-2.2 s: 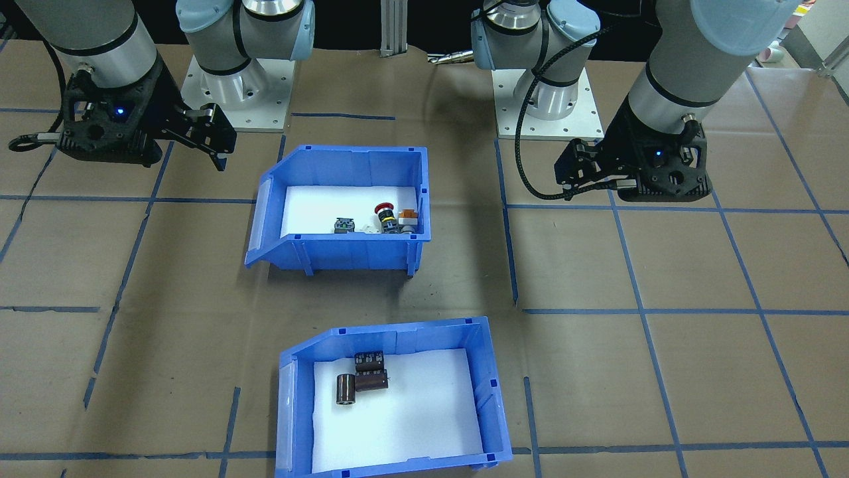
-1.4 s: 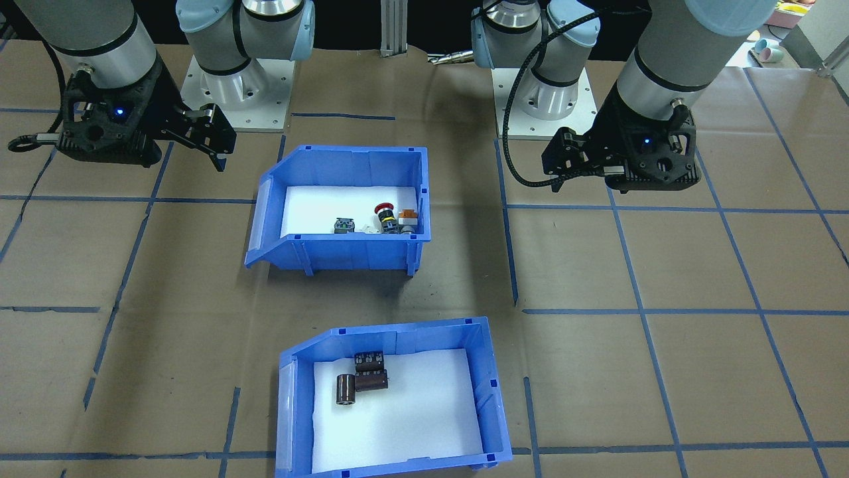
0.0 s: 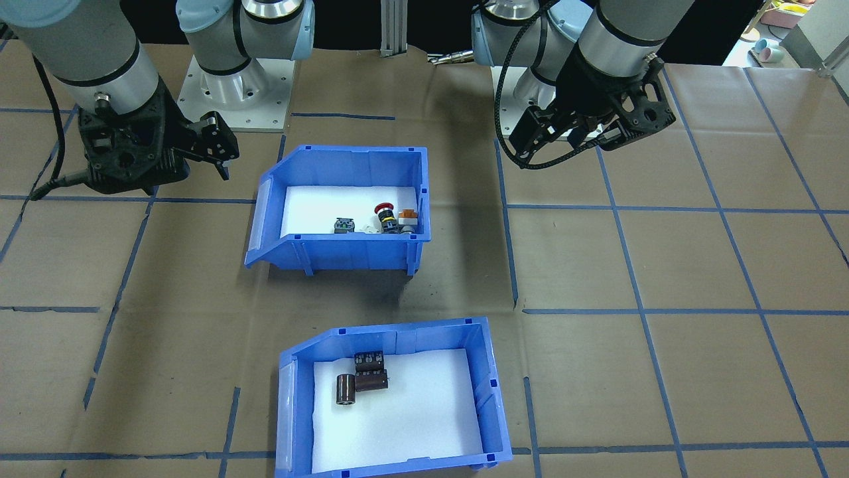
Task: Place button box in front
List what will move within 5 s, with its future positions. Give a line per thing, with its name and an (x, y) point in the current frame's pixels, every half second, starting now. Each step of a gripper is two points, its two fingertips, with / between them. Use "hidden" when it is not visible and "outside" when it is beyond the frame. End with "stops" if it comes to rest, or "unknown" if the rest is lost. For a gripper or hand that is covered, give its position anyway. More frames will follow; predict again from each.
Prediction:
blue bin with push buttons: (341, 210) (341, 210) (341, 210) (341, 210) (341, 210) (341, 210) (341, 210) (341, 210) (342, 208) (343, 206) (364, 218)
blue bin with black capacitors: (393, 397) (393, 397) (393, 397) (393, 397) (393, 397) (393, 397) (394, 402) (388, 406) (303, 408) (217, 408) (125, 396)
robot's left gripper: (559, 141)/(514, 163) (490, 113)/(464, 152) (428, 98)/(421, 140) (403, 106)/(401, 146) (392, 121)/(390, 158) (382, 115)/(381, 153) (377, 125)/(377, 162) (363, 144)/(364, 176) (358, 164)/(358, 167) (354, 168)/(354, 168) (368, 175)/(368, 175)
robot's right gripper: (225, 181)/(156, 199) (276, 246)/(218, 289) (354, 280)/(321, 336) (386, 273)/(376, 332) (417, 297)/(418, 354) (410, 313)/(412, 362) (399, 343)/(399, 354) (398, 347)/(398, 350) (358, 344)/(358, 348) (245, 343)/(243, 346) (148, 328)/(146, 332)

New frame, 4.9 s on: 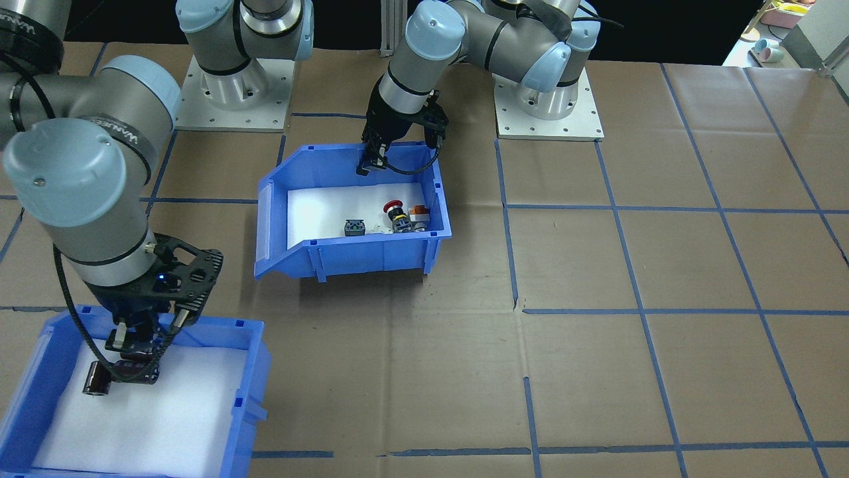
blue bin with push buttons: (354, 212) (401, 238) (409, 278) (383, 358) (378, 385) stops
blue bin with black capacitors: (135, 400) (88, 378) (81, 340) (91, 289) (102, 275) (116, 259) (130, 242) (166, 228) (212, 215) (258, 202) (291, 199)
robot's left gripper: (361, 172)/(361, 172) (407, 195)/(407, 195) (416, 240)/(416, 240) (393, 301)/(393, 306) (391, 301)/(390, 349) (409, 272)/(399, 319) (505, 173)/(473, 206) (576, 106)/(522, 114) (614, 89)/(552, 84) (616, 96)/(552, 87) (619, 104)/(555, 95)
robot's right gripper: (165, 330)/(163, 334) (95, 307)/(93, 311) (84, 262)/(82, 265) (99, 230)/(98, 233) (108, 218)/(107, 221) (114, 215)/(113, 219) (138, 193)/(136, 196) (168, 170)/(166, 172) (222, 161)/(220, 164) (275, 152)/(274, 154) (316, 153)/(315, 156)

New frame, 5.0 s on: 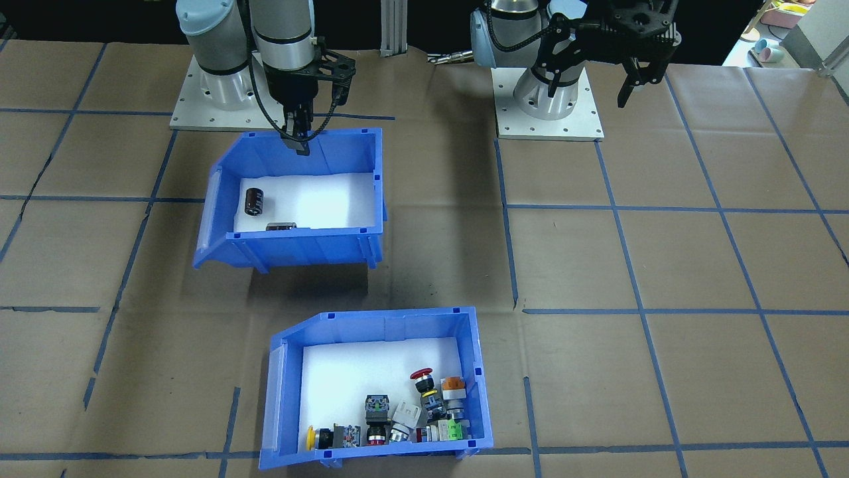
blue bin with black capacitors: (293, 199) (327, 207) (342, 212) stops
robot's left gripper: (620, 103)/(555, 94) (622, 95)/(557, 86) (617, 89)/(553, 81) (615, 93)/(552, 85) (613, 104)/(550, 96) (610, 110)/(548, 103) (611, 112)/(549, 106) (610, 116)/(548, 109) (620, 129)/(555, 122) (621, 131)/(555, 127) (611, 124)/(548, 122)
robot's right gripper: (319, 154)/(319, 157) (346, 162)/(346, 165) (357, 148)/(351, 180) (354, 146)/(347, 177) (329, 127)/(315, 161) (252, 145)/(213, 179) (198, 159)/(135, 176) (193, 153)/(127, 156) (230, 156)/(164, 156) (227, 163)/(160, 161) (225, 164)/(158, 163)

